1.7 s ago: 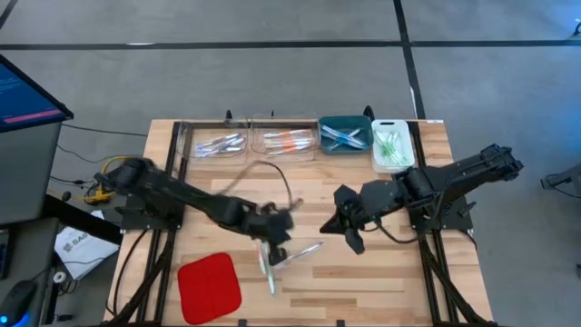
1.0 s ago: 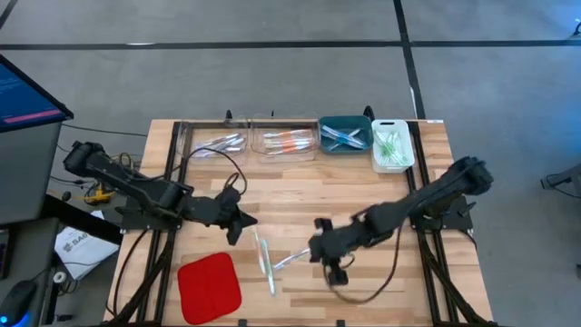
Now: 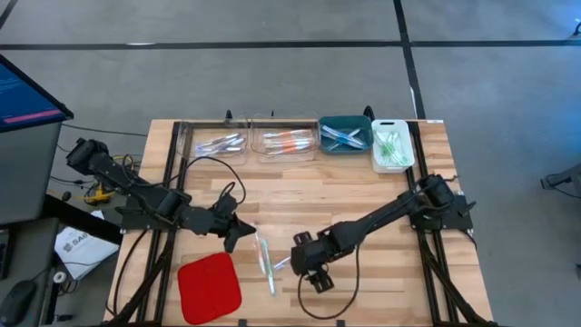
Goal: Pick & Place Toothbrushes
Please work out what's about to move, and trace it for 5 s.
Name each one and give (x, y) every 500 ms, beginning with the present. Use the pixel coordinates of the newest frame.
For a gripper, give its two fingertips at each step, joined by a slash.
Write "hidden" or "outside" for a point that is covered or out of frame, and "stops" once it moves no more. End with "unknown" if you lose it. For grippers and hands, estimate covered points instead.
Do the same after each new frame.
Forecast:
purple toothbrush: (299, 255) (299, 255) (299, 255) (299, 255) (296, 250) (291, 237) (293, 221) (293, 212) (292, 209) (291, 206) (290, 202)
robot's left gripper: (256, 230)/(256, 230) (258, 224)/(258, 225) (260, 217)/(260, 217) (261, 214)/(261, 214) (263, 216)/(263, 216) (256, 208)/(256, 208) (249, 222)/(249, 222) (276, 204)/(276, 205) (284, 200)/(282, 215) (284, 196)/(283, 210) (284, 197)/(283, 210)
robot's right gripper: (306, 282)/(299, 266) (311, 264)/(304, 249) (314, 261)/(307, 246) (314, 255)/(310, 241) (314, 245)/(313, 245) (310, 238)/(310, 237) (309, 222)/(309, 221) (309, 216)/(309, 216) (305, 210)/(305, 209) (304, 208)/(304, 207) (299, 204)/(299, 203)

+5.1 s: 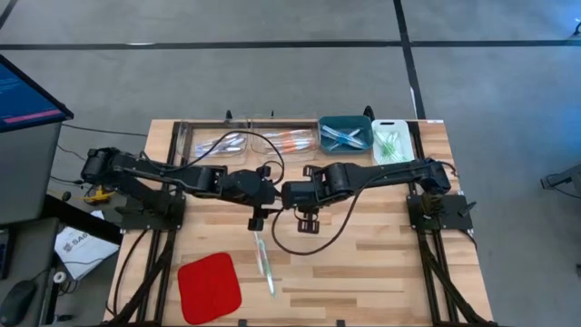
purple toothbrush: (290, 201) (290, 201) (290, 201) (290, 201) (286, 198) (273, 178) (240, 129) (224, 128) (217, 138) (218, 141) (219, 145)
robot's left gripper: (284, 197)/(283, 210) (284, 199)/(283, 207) (283, 200)/(283, 206) (283, 202)/(283, 204) (279, 203)/(279, 204) (270, 184)/(270, 185) (238, 133)/(238, 134) (223, 133)/(223, 133) (217, 144)/(218, 144) (220, 141)/(220, 141) (218, 139)/(223, 143)
robot's right gripper: (300, 203)/(300, 203) (300, 201)/(301, 200) (300, 201)/(300, 201) (300, 202)/(300, 200) (292, 203)/(293, 196) (292, 204)/(294, 189) (300, 202)/(303, 186) (299, 203)/(301, 188) (296, 201)/(300, 186) stops

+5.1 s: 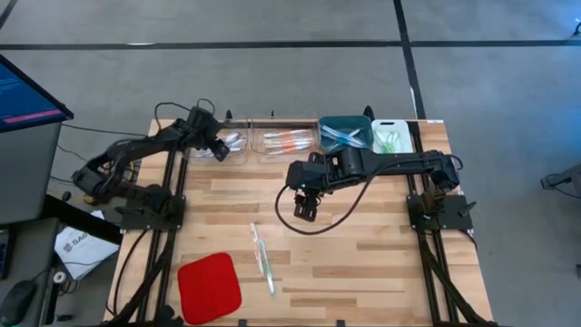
robot's left gripper: (217, 138)/(223, 144) (221, 129)/(229, 135) (237, 152)/(240, 157) (235, 221)/(232, 225) (219, 259)/(216, 265) (213, 266)/(210, 272) (214, 265)/(211, 271) (216, 263)/(213, 269) (227, 268)/(226, 274) (238, 277)/(238, 277) (251, 276)/(251, 276)
robot's right gripper: (295, 198)/(300, 183) (297, 199)/(301, 184) (293, 208)/(299, 194) (270, 232)/(279, 222) (266, 255)/(276, 246) (256, 288)/(266, 279) (228, 275)/(235, 272) (246, 266)/(246, 266) (259, 257)/(259, 257) (272, 257)/(272, 257) (269, 256)/(269, 256)

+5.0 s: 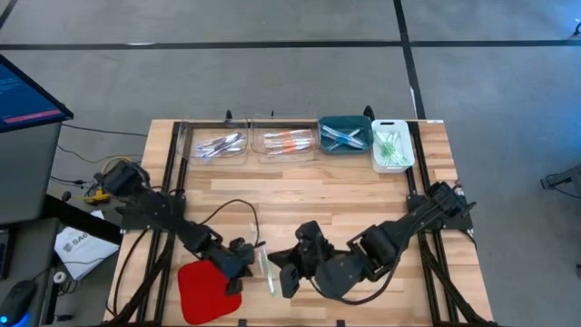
orange toothbrush: (259, 249) (271, 253) hidden hidden (275, 230) stops
green toothbrush: (268, 267) (281, 263) (292, 243) (300, 228) stops
robot's left gripper: (251, 276)/(251, 276) (272, 264)/(272, 264) (296, 236)/(296, 236) (296, 233)/(296, 233) (265, 245)/(265, 245) (265, 245)/(265, 245) (274, 236)/(274, 236) (276, 233)/(276, 233) (281, 231)/(279, 240) (282, 228)/(281, 238) (283, 224)/(282, 234)
robot's right gripper: (269, 256)/(269, 256) (272, 244)/(272, 244) (297, 231)/(297, 231) (300, 221)/(300, 221) (301, 234)/(302, 232) (323, 220)/(324, 218) (324, 209)/(325, 208) (315, 225)/(315, 225) (299, 220)/(299, 219) stops

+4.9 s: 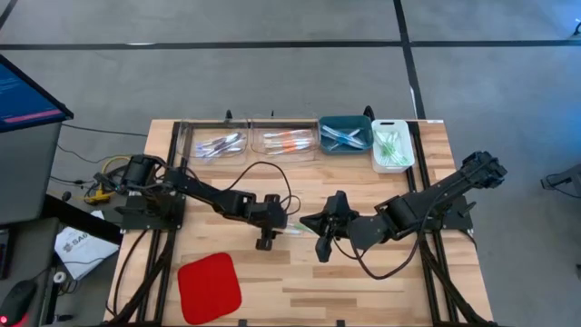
orange toothbrush: (275, 230) (275, 230) (274, 231) (273, 230) (271, 224) (273, 205) (280, 175) (287, 145) stops
robot's left gripper: (283, 223)/(282, 233) (282, 228)/(281, 237) (281, 231)/(279, 240) (278, 233)/(278, 234) (278, 229)/(278, 229) (279, 193)/(279, 193) (286, 123)/(286, 123) (292, 138)/(292, 138) (292, 140)/(292, 140) (290, 132)/(292, 140) (290, 120)/(294, 131)
robot's right gripper: (301, 221)/(301, 220) (301, 223)/(302, 222) (301, 223)/(301, 222) (301, 223)/(301, 222) (301, 223)/(301, 222) (301, 223)/(301, 222) (300, 219)/(301, 218) (305, 218)/(305, 217) (305, 217)/(305, 217) (306, 217)/(306, 217) (306, 203)/(307, 203)

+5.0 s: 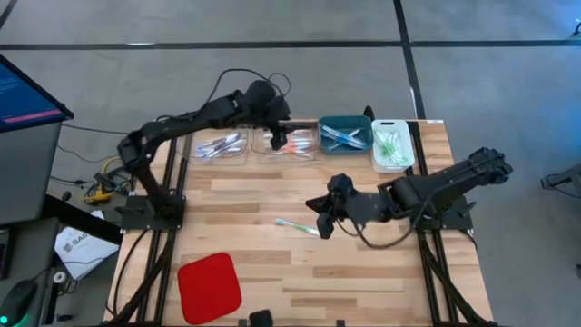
robot's left gripper: (290, 120)/(294, 131) (267, 156)/(270, 165) (257, 176)/(258, 186) (256, 184)/(255, 193) stops
robot's right gripper: (306, 203)/(307, 203) (305, 207)/(305, 207) (303, 216)/(306, 214) (316, 256)/(316, 256) (317, 247)/(318, 247) (318, 238)/(318, 238) (320, 238)/(320, 238) (324, 240)/(324, 240) (326, 235)/(326, 235) (322, 219)/(322, 219) (315, 205)/(315, 205)

